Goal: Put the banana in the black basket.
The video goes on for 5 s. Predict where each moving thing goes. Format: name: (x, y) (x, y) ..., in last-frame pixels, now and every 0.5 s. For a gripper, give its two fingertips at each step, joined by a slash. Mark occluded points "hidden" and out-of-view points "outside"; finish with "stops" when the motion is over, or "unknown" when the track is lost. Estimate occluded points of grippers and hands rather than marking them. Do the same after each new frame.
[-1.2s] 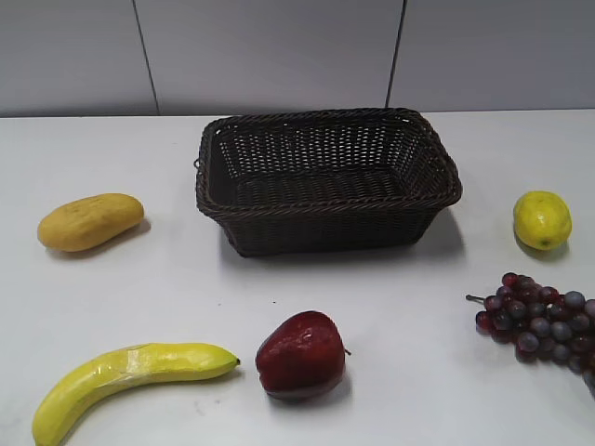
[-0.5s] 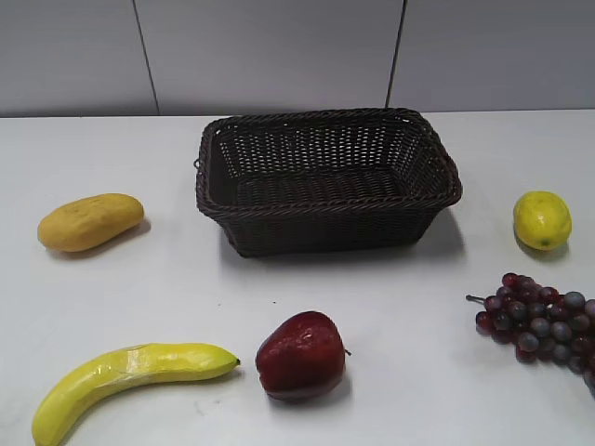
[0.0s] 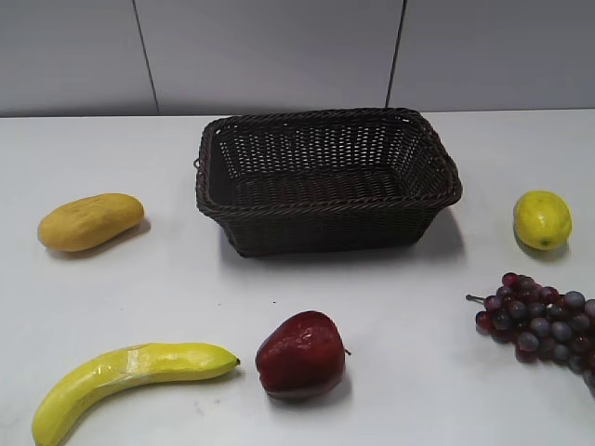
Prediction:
yellow banana: (128, 380) (128, 380) (128, 380) (128, 380) (128, 380) (128, 380) (125, 386) (135, 294) (150, 171) (209, 101) (290, 99)
robot's left gripper: outside outside outside outside outside/(7, 372) (92, 353)/(96, 417) (101, 377)/(101, 435) (94, 387)/(93, 421) (80, 264)/(79, 297) (175, 51)/(182, 80) (272, 104)/(275, 128)

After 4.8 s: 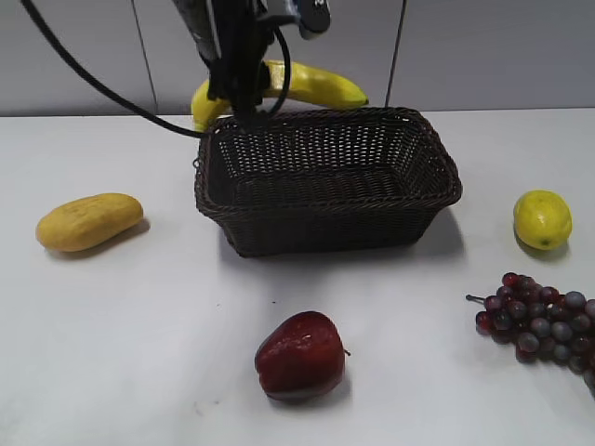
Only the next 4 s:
yellow banana: (276, 87) (319, 125) (323, 163) (327, 186) stops
robot's left gripper: (250, 83)/(254, 109) (302, 121)/(305, 145) (296, 124)/(304, 171) (178, 54)/(211, 86) (1, 55)/(56, 68) outside outside outside outside

